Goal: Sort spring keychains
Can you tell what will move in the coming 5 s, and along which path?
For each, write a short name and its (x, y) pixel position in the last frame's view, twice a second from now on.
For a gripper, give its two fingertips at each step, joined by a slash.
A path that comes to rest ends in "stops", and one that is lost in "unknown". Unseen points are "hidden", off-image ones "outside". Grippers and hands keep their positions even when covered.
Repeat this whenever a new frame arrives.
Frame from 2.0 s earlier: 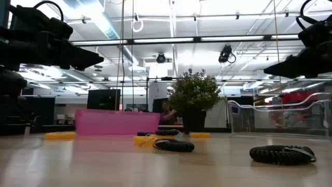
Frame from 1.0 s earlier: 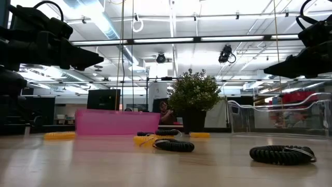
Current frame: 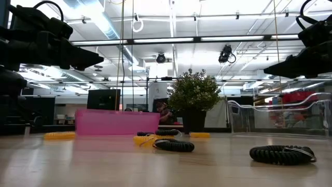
right gripper: (264, 71)/(266, 72) (264, 71)/(266, 72) (264, 71)/(266, 72) (263, 62)/(266, 65) (263, 49)/(267, 54) outside outside outside outside (227, 10)/(229, 11) (244, 22)/(233, 23)

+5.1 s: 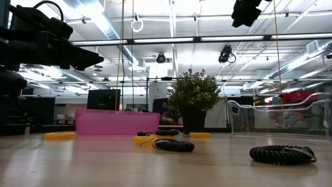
black spring keychain: (283, 155) (283, 155) (283, 155) (283, 155) (283, 155) (283, 155) (284, 154) (270, 142) (248, 101) (248, 88) (249, 75)
right gripper: (248, 25)/(234, 26) (243, 24)/(228, 18) (238, 22)/(221, 10) (243, 40)/(224, 31) (255, 72)/(232, 71) (267, 108)/(240, 113) (275, 153)/(245, 151) (260, 143)/(250, 142) (248, 101)/(244, 101) (253, 91)/(249, 90) (258, 81)/(255, 80)

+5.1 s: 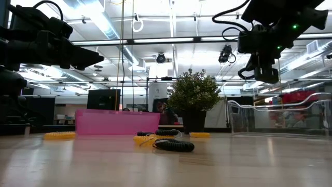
black spring keychain: (249, 73) (254, 77) (256, 78) (260, 101) (265, 132) stops
right gripper: (259, 79)/(256, 78) (262, 81)/(259, 80) (264, 82)/(261, 81) (262, 87)/(259, 87) (258, 95)/(255, 96) (245, 97)/(241, 96) (214, 61)/(216, 62) (202, 70)/(202, 70) (195, 90)/(191, 90) (184, 119)/(178, 116) (174, 150)/(170, 144)

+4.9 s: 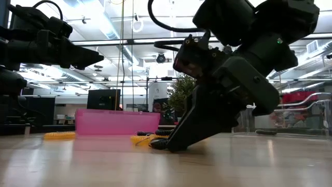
black spring keychain: (168, 144) (176, 144) (208, 107) (238, 72) (244, 72) (250, 76) (252, 78) (254, 82) (264, 105) (273, 129) (273, 131)
right gripper: (172, 151)/(167, 144) (178, 149)/(176, 145) (208, 108)/(206, 105) (237, 70)/(235, 68) (243, 71)/(241, 70) (249, 76)/(247, 75) (251, 78)/(249, 77) (251, 78)/(248, 78) (245, 78)/(243, 78) (240, 78)/(237, 77) (234, 72)/(232, 72)

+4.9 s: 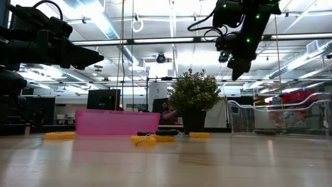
left gripper: (98, 54)/(103, 58) (98, 54)/(103, 58) (98, 54)/(103, 58) (98, 54)/(103, 58) (98, 54)/(103, 58) (98, 54)/(103, 58) (98, 54)/(103, 58) (98, 54)/(103, 58) (98, 50)/(104, 55) (93, 23)/(100, 31) (75, 4)/(82, 14)
right gripper: (234, 80)/(233, 79) (229, 21)/(227, 26) (260, 0)/(271, 30) (288, 17)/(287, 24) (301, 26)/(298, 25) (293, 4)/(293, 43) (277, 51)/(279, 53) stops

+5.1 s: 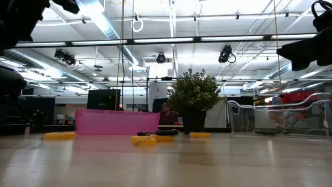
yellow spring keychain: (60, 136) (60, 136) (60, 136) (60, 136) (61, 136) (77, 129) (128, 98) (131, 88) (127, 91) (125, 92) hidden
left gripper: (71, 1)/(78, 10) (88, 13)/(97, 23) (79, 66)/(85, 69) (65, 115)/(69, 111) (60, 138)/(63, 134) (71, 133)/(73, 131) (123, 102)/(124, 101) (126, 93)/(128, 91) (123, 95)/(124, 94) (122, 97)/(123, 96) (122, 97)/(123, 98)

